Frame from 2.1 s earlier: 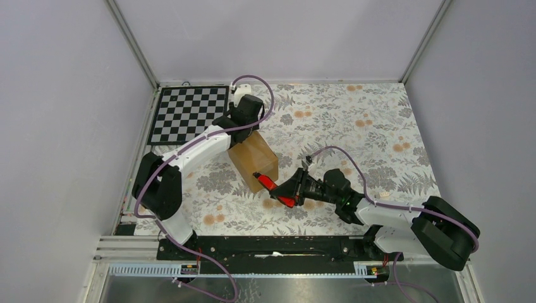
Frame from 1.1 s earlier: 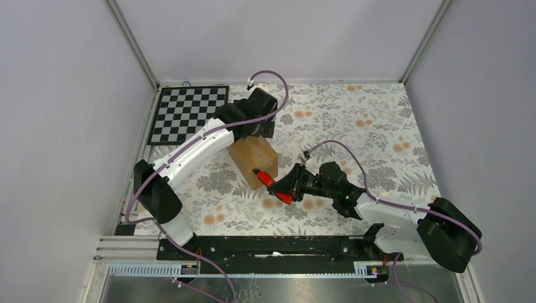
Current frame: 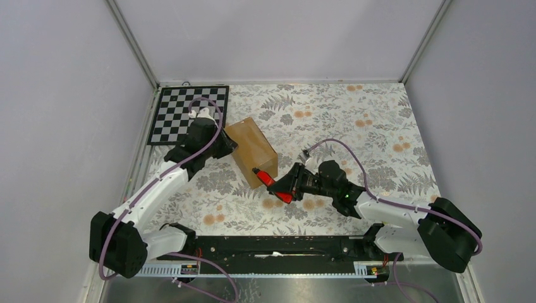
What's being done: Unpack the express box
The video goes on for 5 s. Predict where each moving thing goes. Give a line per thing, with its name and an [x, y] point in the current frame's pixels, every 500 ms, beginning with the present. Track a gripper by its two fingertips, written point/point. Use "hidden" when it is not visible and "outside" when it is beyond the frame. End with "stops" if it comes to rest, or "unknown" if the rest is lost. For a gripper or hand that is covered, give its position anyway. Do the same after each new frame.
robot's right gripper: [268, 188]/[269, 191] [279, 194]/[280, 197] [268, 188]/[269, 191] [265, 192]/[267, 195] [263, 191]/[265, 193] [266, 193]/[268, 195] [267, 192]/[268, 195] [267, 192]/[268, 195] [266, 193]/[268, 196] [267, 193]/[268, 195] [272, 191]/[273, 194]

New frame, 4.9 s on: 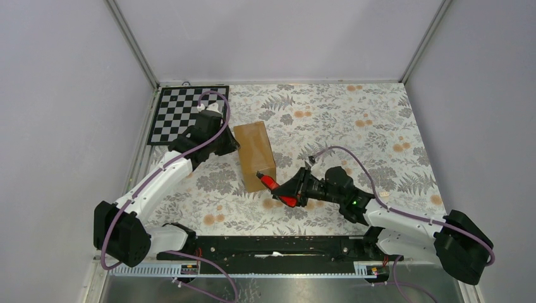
red utility knife: [277, 189] [278, 188] [287, 190] [294, 183] [292, 180] [284, 194] [287, 205] [287, 205] [287, 196] [289, 196] [281, 202]
robot's left gripper: [237, 146]/[238, 145] [237, 145]/[238, 144] [236, 144]/[237, 144] [232, 147]/[240, 145] [236, 141]/[252, 140] [274, 161]/[276, 174] [280, 189]/[278, 200] [283, 208]/[282, 211] [282, 194]/[283, 197] [282, 185]/[283, 189] [278, 195]/[278, 197]
robot's right gripper: [271, 192]/[272, 195] [273, 190]/[274, 194] [281, 191]/[282, 194] [286, 184]/[289, 186] [284, 182]/[288, 182] [282, 203]/[283, 201] [284, 214]/[284, 211] [284, 214]/[285, 211] [286, 194]/[303, 185] [293, 168]/[310, 165] [292, 205]/[296, 197]

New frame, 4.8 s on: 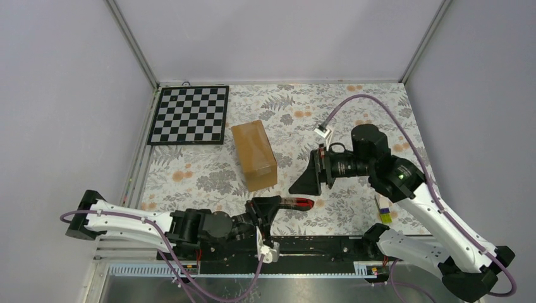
red utility knife: [283, 203] [278, 202] [278, 203] [277, 204] [282, 208] [289, 200] [295, 193] [299, 180] [298, 167] [295, 162] [294, 162]
robot's left gripper: [281, 199]/[281, 202] [279, 197]/[278, 199] [278, 201]/[278, 203] [277, 199]/[277, 201] [280, 201]/[281, 204] [275, 178]/[279, 201] [269, 164]/[281, 193] [259, 117]/[277, 125] [272, 152]/[282, 145] [287, 150]/[290, 146] [290, 150]/[290, 149]
robot's right gripper: [289, 189]/[298, 180] [291, 207]/[294, 199] [290, 203]/[294, 195] [281, 214]/[282, 213] [280, 214]/[280, 215] [282, 205]/[284, 205] [289, 192]/[293, 193] [295, 186]/[298, 186] [290, 167]/[293, 167] [287, 164]/[290, 164] [284, 165]/[286, 169]

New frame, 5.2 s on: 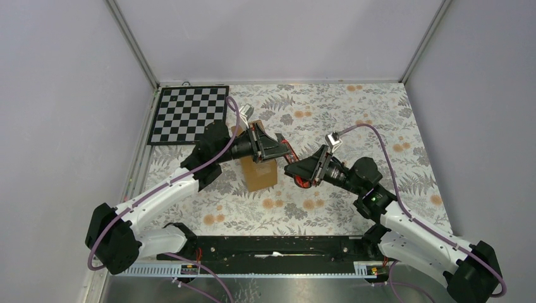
brown cardboard box: [255, 155] [255, 155] [255, 155] [255, 155] [255, 157] [256, 169] [258, 171] stops
red utility knife: [293, 162] [292, 164] [292, 169] [296, 185] [300, 184] [300, 183] [292, 187] [283, 189] hidden hidden hidden
robot's left gripper: [289, 150]/[290, 149] [288, 152]/[289, 151] [272, 155]/[282, 149] [224, 105]/[242, 97] [248, 118]/[255, 118] [265, 131]/[270, 131] [284, 137]/[290, 138] [241, 117]/[258, 112] [232, 156]/[247, 151] [235, 172]/[245, 169] [236, 176]/[244, 174]
robot's right gripper: [284, 167]/[285, 171] [283, 165]/[284, 167] [284, 170]/[285, 172] [287, 191]/[289, 192] [294, 188]/[298, 188] [294, 187]/[297, 185] [284, 189]/[288, 185] [282, 193]/[285, 188] [273, 196]/[275, 190] stops

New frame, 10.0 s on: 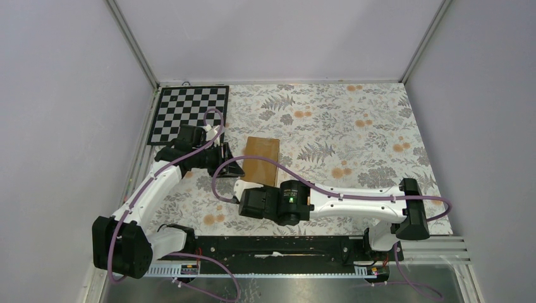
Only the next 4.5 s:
brown cardboard box: [260, 172] [260, 172] [260, 171] [260, 170] [260, 170] [260, 170] [259, 169] [258, 167] [258, 167] [254, 161]
robot's left gripper: [238, 175]/[243, 173] [239, 175]/[244, 173] [239, 174]/[244, 172] [239, 174]/[244, 172] [239, 174]/[244, 172] [239, 174]/[244, 172] [239, 174]/[244, 172] [235, 168]/[244, 166] [226, 135]/[232, 133] [270, 126]/[275, 126]
robot's right gripper: [280, 198]/[281, 192] [283, 199]/[284, 193] [287, 198]/[289, 192] [288, 198]/[290, 192] [291, 198]/[293, 192] [295, 198]/[297, 192] [298, 197]/[300, 192] [300, 187]/[302, 181] [305, 164]/[310, 160] [277, 194]/[281, 190]

